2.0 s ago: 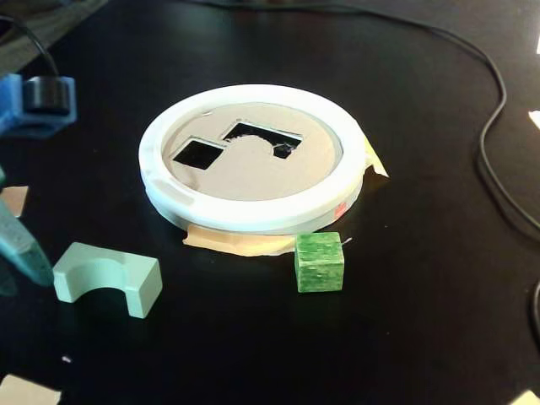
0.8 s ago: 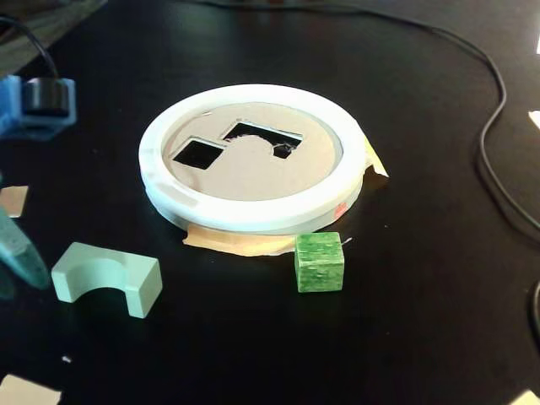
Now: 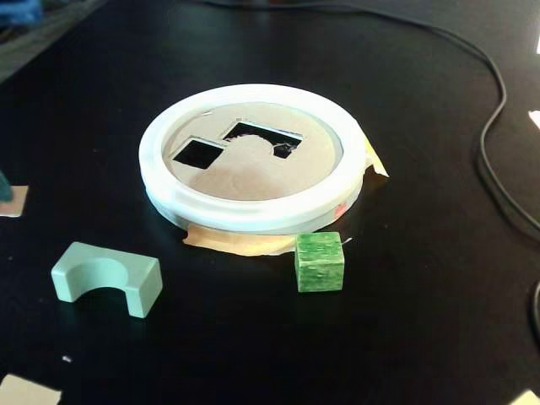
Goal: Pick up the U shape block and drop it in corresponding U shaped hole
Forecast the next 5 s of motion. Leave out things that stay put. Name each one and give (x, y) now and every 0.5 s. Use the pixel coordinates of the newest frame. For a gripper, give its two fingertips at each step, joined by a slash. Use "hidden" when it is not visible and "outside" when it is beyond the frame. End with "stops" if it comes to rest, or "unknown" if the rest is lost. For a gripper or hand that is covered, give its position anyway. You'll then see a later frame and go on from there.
mint green U-shaped block: (107, 278) (107, 278) (107, 278) (107, 278) (118, 254) (128, 237) (134, 161) (175, 109) (242, 99) (254, 116) (256, 132)
gripper: (18, 241)/(17, 226) (38, 206)/(50, 164) (62, 239)/(71, 195) (95, 258)/(99, 214) (96, 257)/(96, 255) (96, 256)/(96, 255) (89, 188)/(89, 187) (161, 103)/(161, 102) (220, 109)/(220, 109) (228, 126)/(228, 126) (231, 141)/(231, 141)

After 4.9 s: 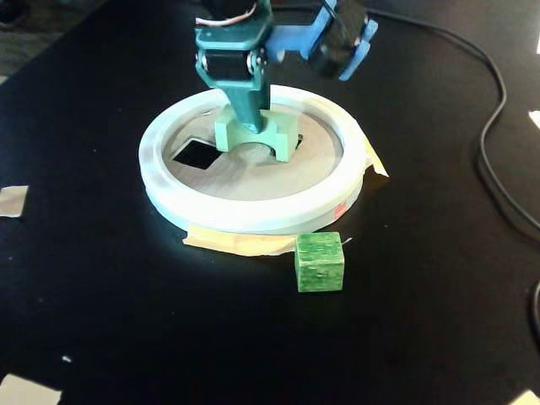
gripper: (232, 140)/(232, 139) (231, 141)/(231, 140) (229, 139)/(229, 139) (242, 138)/(242, 138) (242, 137)/(252, 103) (249, 83)/(248, 43) (198, 56)/(154, 30) (193, 48)/(125, 40) (213, 16)/(143, 14) outside/(88, 0) (218, 73)/(157, 80)

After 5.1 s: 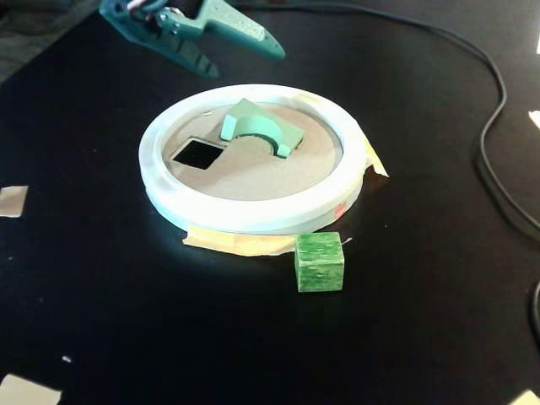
gripper: (221, 86)/(162, 92) (224, 101)/(170, 108) (230, 120)/(177, 125) (251, 126)/(199, 130) (261, 130)/(209, 133) (222, 125)/(170, 120) (222, 129)/(169, 122) (241, 143)/(188, 137) (249, 143)/(196, 139) (255, 153)/(202, 153) (231, 151)/(175, 145)

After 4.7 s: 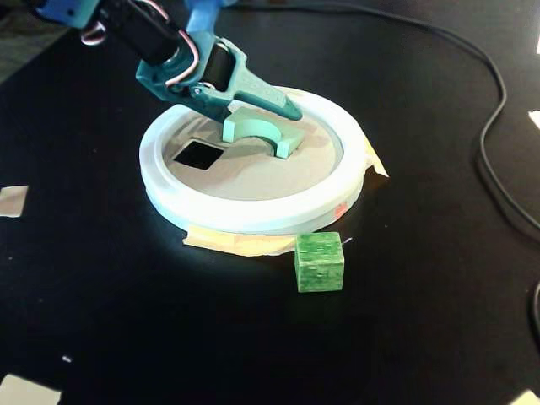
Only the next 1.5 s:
gripper: (255, 154)/(202, 154) (212, 126)/(155, 121) (152, 118)/(83, 134) (79, 184)/(48, 209)

